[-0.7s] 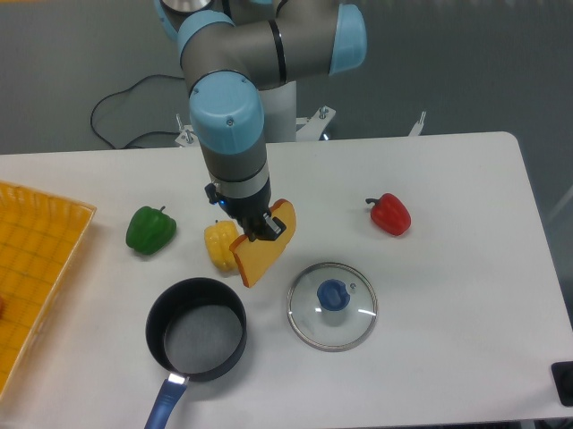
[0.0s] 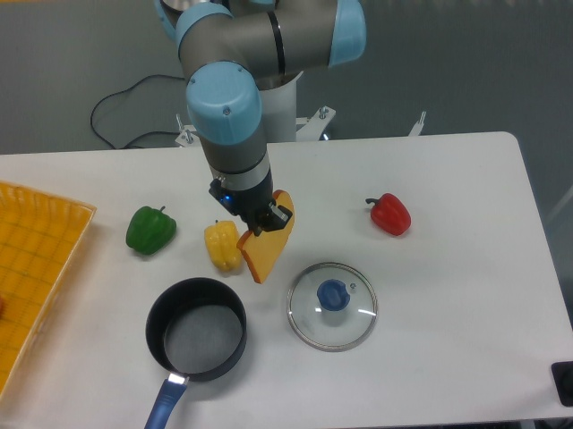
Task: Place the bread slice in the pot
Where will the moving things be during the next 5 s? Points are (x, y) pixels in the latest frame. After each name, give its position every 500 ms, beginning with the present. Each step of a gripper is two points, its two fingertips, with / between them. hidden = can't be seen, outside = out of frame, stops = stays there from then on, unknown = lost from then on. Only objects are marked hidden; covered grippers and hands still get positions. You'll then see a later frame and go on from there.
toy bread slice: (267, 237) (265, 237) (249, 263) (237, 283) (234, 297) (233, 308) (231, 313) (229, 317) stops
gripper: (258, 232)/(256, 231) (261, 229)/(260, 229) (245, 249)/(244, 249) (228, 277)/(226, 277) (223, 289)/(222, 290) (225, 298)/(223, 298) (222, 304)/(220, 304) (220, 307)/(218, 308) (222, 309)/(218, 310) (223, 310)/(219, 311) (215, 313)/(211, 313)

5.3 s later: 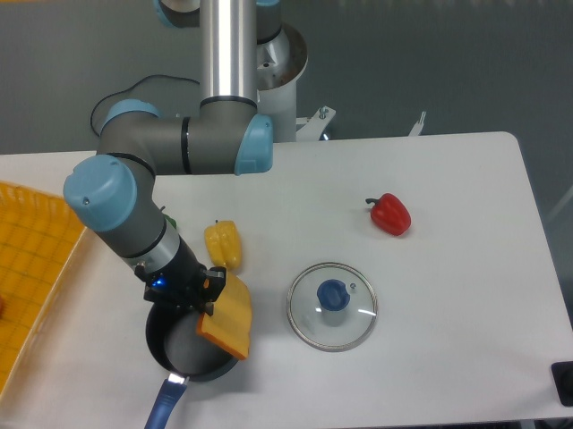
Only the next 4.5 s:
toy bread slice: (226, 315) (221, 315) (219, 316) (217, 318) (215, 318) (211, 318) (208, 322) (206, 325) (209, 325) (212, 325)
gripper: (213, 313)/(209, 314) (203, 316)/(197, 318) (200, 324)/(192, 326) (196, 325)/(186, 327) (196, 327)/(182, 330) (191, 327)/(176, 330) (193, 327)/(170, 331) (189, 325)/(164, 329) (213, 308)/(183, 311) (270, 296)/(220, 291)

